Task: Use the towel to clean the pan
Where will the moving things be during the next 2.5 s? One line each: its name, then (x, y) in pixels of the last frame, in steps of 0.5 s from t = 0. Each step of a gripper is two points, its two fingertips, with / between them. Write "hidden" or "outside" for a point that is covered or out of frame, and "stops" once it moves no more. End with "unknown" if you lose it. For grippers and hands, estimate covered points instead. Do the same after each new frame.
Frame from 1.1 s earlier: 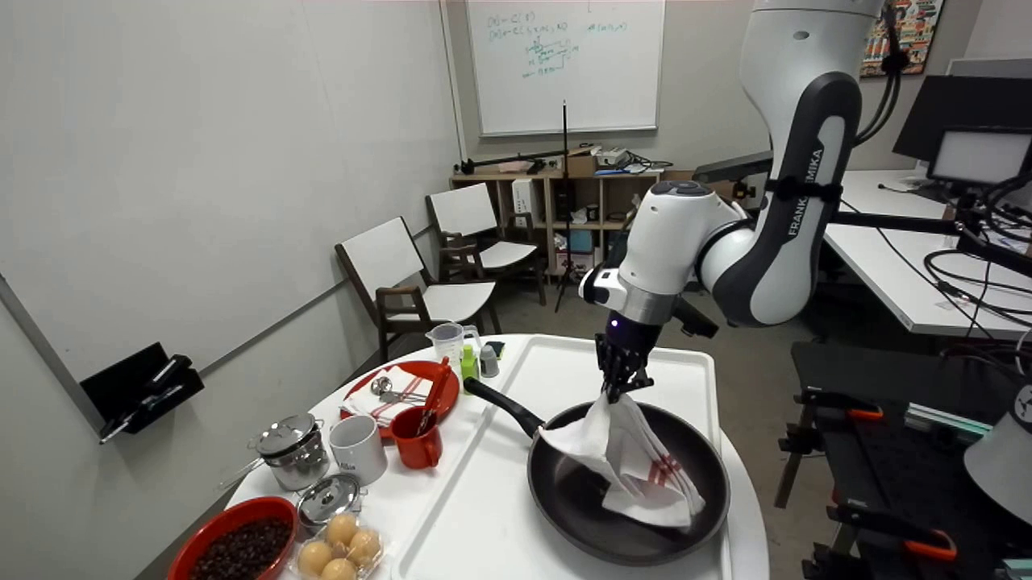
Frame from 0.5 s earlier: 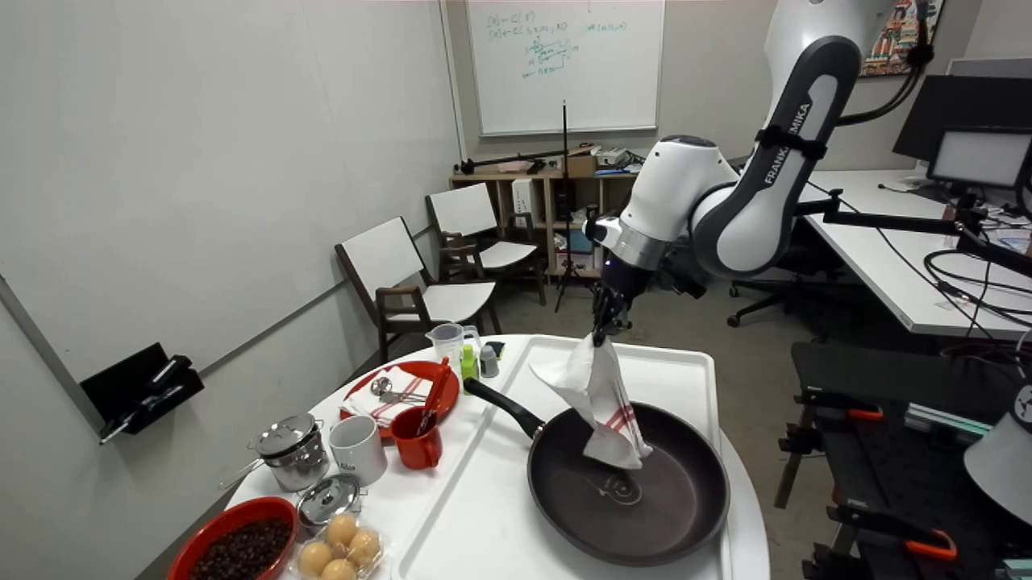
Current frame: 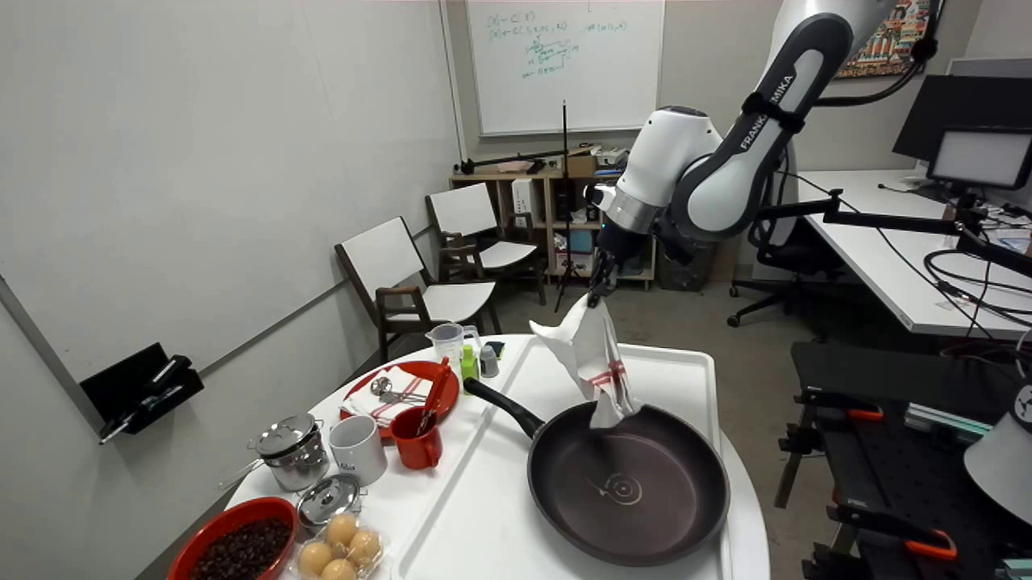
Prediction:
white towel with red stripes: (590, 354) (598, 327) (609, 327) (616, 350) (618, 373) (619, 382)
gripper: (587, 304)/(587, 306) (597, 284)/(597, 286) (607, 287)/(607, 289) (610, 314)/(610, 315) (610, 318)/(610, 321) (610, 307)/(609, 324)

